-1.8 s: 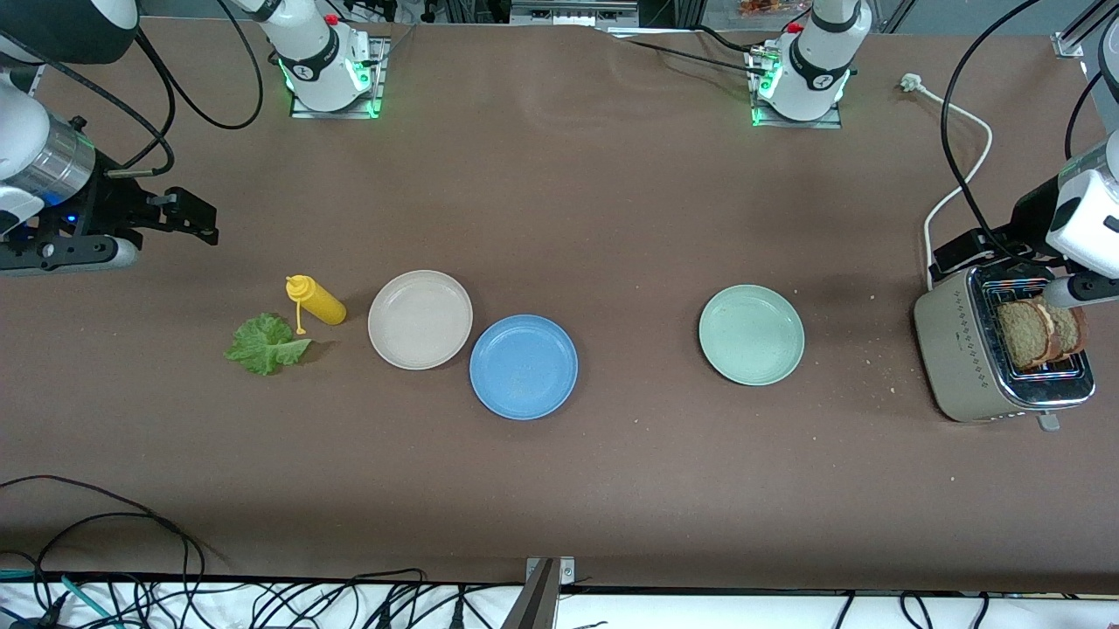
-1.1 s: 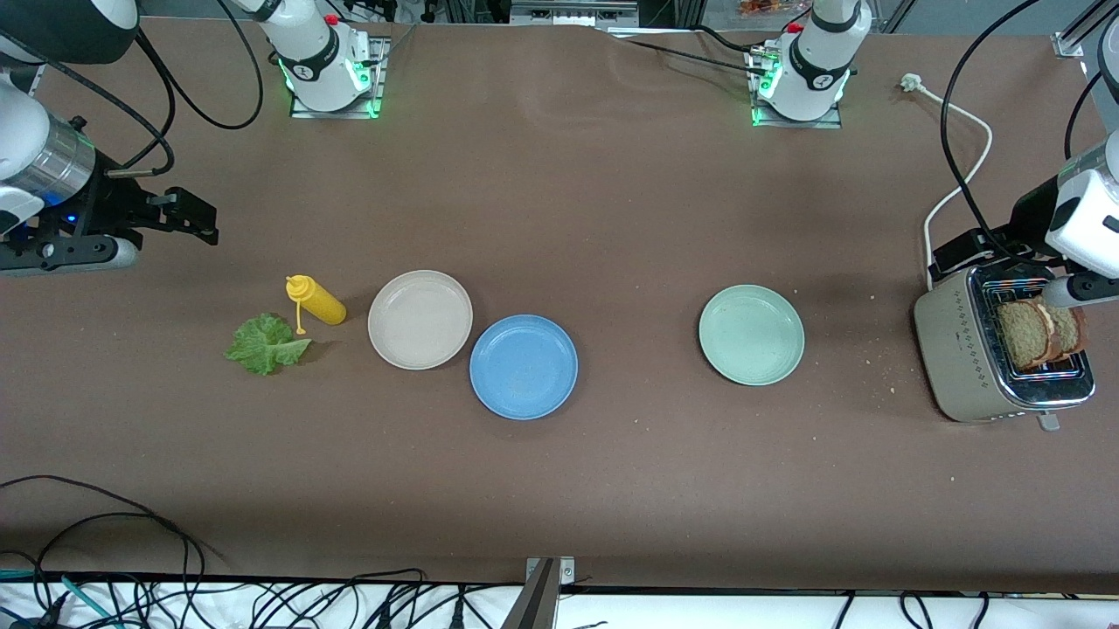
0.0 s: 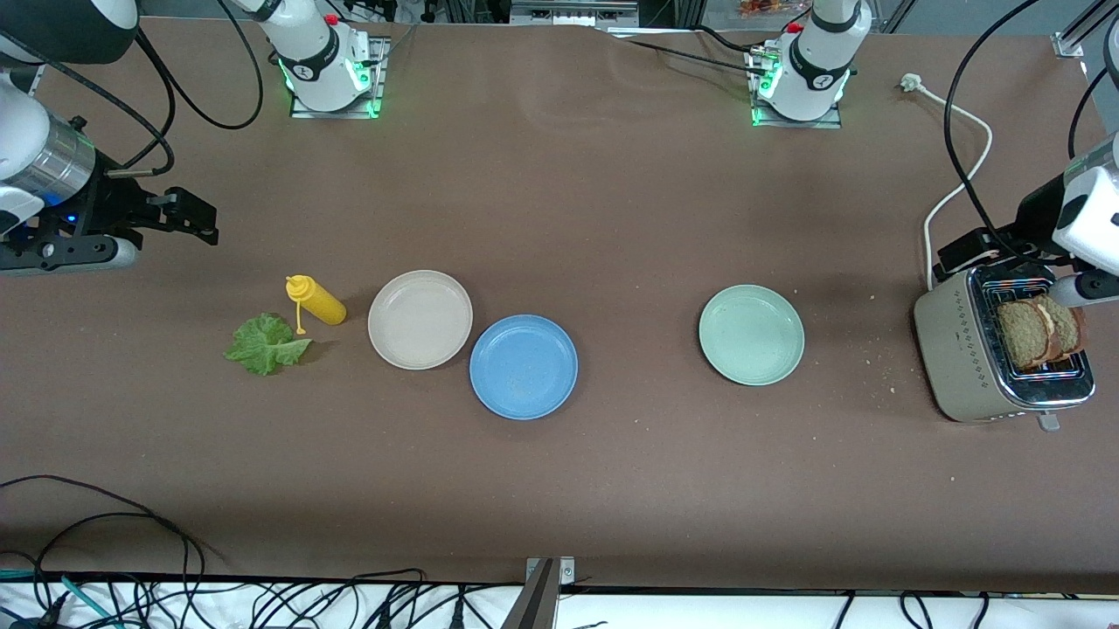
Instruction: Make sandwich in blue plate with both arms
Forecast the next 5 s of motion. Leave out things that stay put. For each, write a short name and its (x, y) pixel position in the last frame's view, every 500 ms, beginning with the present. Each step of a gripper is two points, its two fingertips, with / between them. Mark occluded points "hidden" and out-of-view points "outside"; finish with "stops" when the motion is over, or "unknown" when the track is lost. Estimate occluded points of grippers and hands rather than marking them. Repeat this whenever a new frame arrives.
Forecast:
bread slice: (1023, 334) (1023, 334) (1023, 334) (1023, 334) (1023, 334) (1023, 334) (1023, 334) (1023, 334) (1025, 332) (1034, 313) (1031, 246)
robot's left gripper: (938, 274)/(1002, 264) (949, 272)/(1013, 261) (968, 273)/(1030, 259) (1004, 279)/(1063, 264) (1012, 301)/(1066, 284) (1009, 323)/(1063, 309) (1006, 330)/(1057, 319) (1005, 324)/(1049, 317) (1016, 321)/(1025, 320) (1052, 297)/(1059, 296) (1044, 215)/(1051, 214)

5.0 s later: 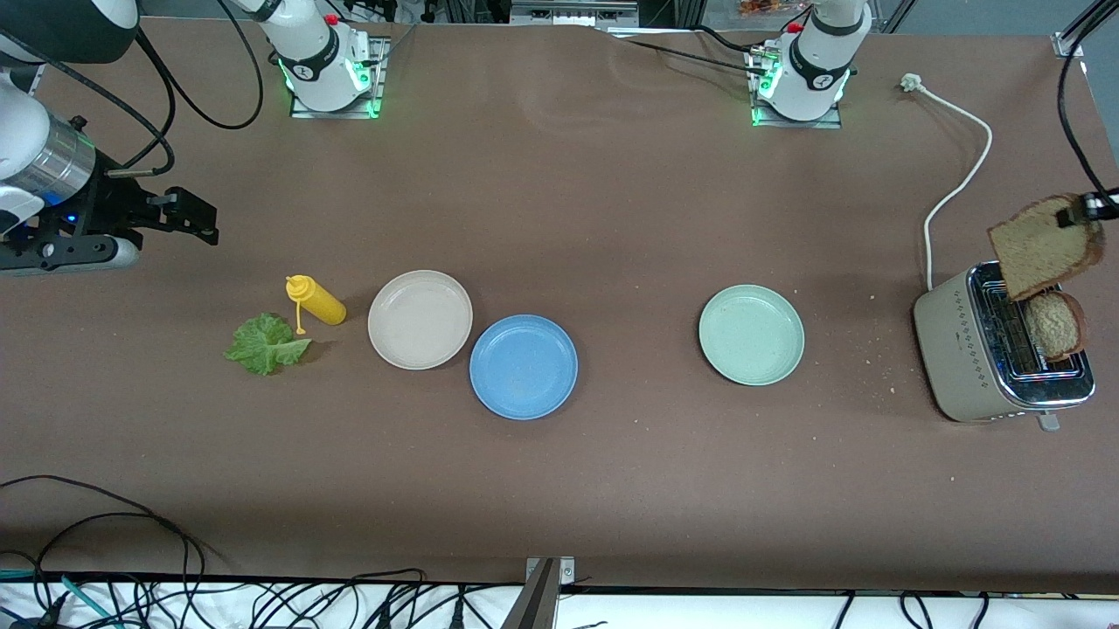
bread slice: (1046, 246) (877, 250) (704, 306) (579, 336) (543, 358) (525, 366) (507, 374) (513, 372) (520, 370) stops
robot's left gripper: (1054, 218)/(1061, 218) (885, 223)/(890, 222) (698, 284)/(702, 282) (572, 310)/(576, 308) (536, 337)/(540, 335) (508, 352)/(512, 349) (502, 349)/(506, 347) (503, 348)/(507, 346) (507, 358)/(520, 348) (530, 361)/(563, 336) (558, 352)/(595, 325)

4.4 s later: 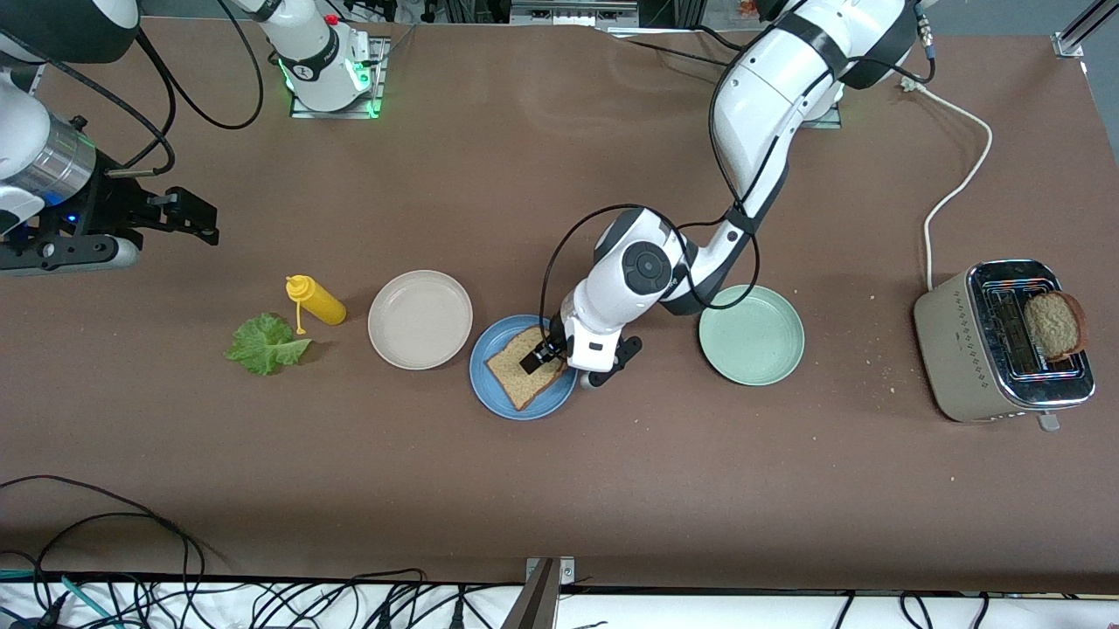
robot's left gripper: (526, 364)/(555, 340) (547, 349)/(584, 323) (643, 359)/(684, 328) (780, 343)/(831, 312) (906, 321)/(966, 300) (940, 314)/(1004, 304) (947, 313)/(1012, 303) stops
robot's right gripper: (143, 244)/(213, 239) (143, 244)/(213, 239) (142, 244)/(212, 239) (142, 244)/(212, 240) (137, 244)/(207, 240) (158, 252)/(227, 245) (155, 254)/(224, 244) (144, 303)/(205, 286) (163, 355)/(217, 334) (184, 373)/(232, 352) (216, 385)/(260, 366)

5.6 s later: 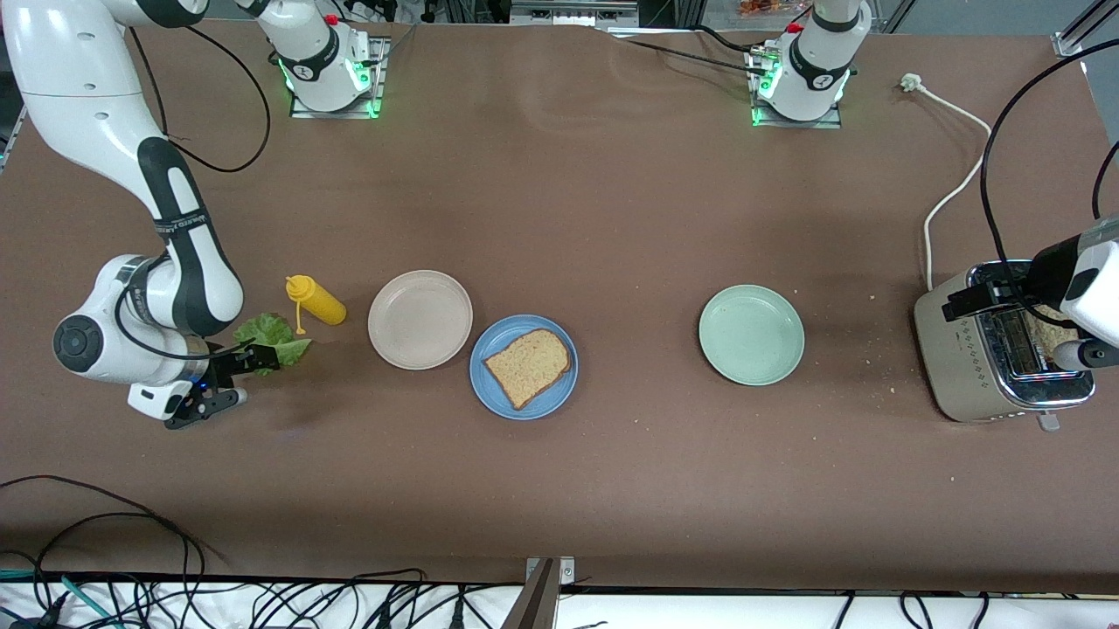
green lettuce leaf: (268, 344) (266, 341) (258, 342) (239, 344) (211, 324) (183, 287) (253, 269) (354, 261) (467, 271) (513, 310) (521, 332)
robot's right gripper: (231, 382)/(274, 364) (240, 375)/(280, 357) (252, 372)/(263, 366) (248, 369)/(250, 368) (222, 349)/(224, 347) (190, 308)/(192, 307) (257, 294)/(260, 293) (354, 284)/(356, 284) (460, 292)/(462, 292) (501, 329)/(504, 329) (513, 349)/(515, 349)

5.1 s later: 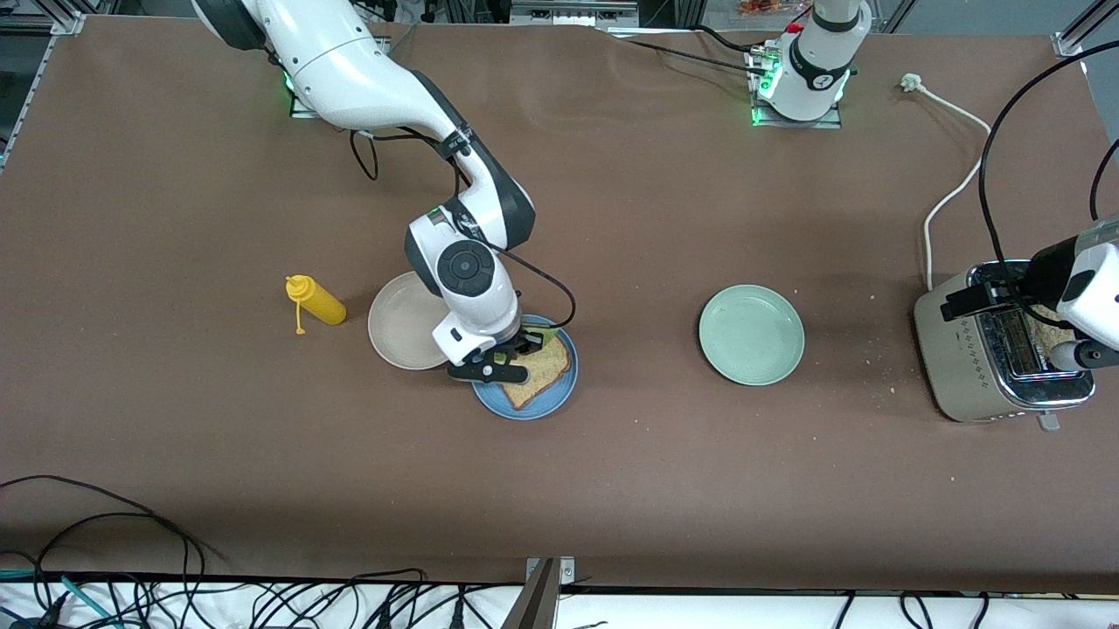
robot's left gripper: (945, 312)/(1009, 303) (945, 312)/(1009, 303) (945, 312)/(1008, 303) (945, 312)/(1009, 303) (1003, 309)/(1068, 301) (1075, 305)/outside (1083, 325)/outside (1071, 331)/outside (1056, 331)/(1107, 319) (1053, 326)/(1086, 319) (1062, 322)/(1068, 321)
robot's right gripper: (511, 354)/(513, 354) (516, 365)/(518, 365) (518, 377)/(520, 377) (486, 395)/(519, 391) (454, 399)/(504, 389) (359, 384)/(414, 368) (256, 318)/(317, 299) (173, 245)/(239, 225) (175, 254)/(239, 239) (165, 255)/(228, 242) (130, 247)/(197, 236)

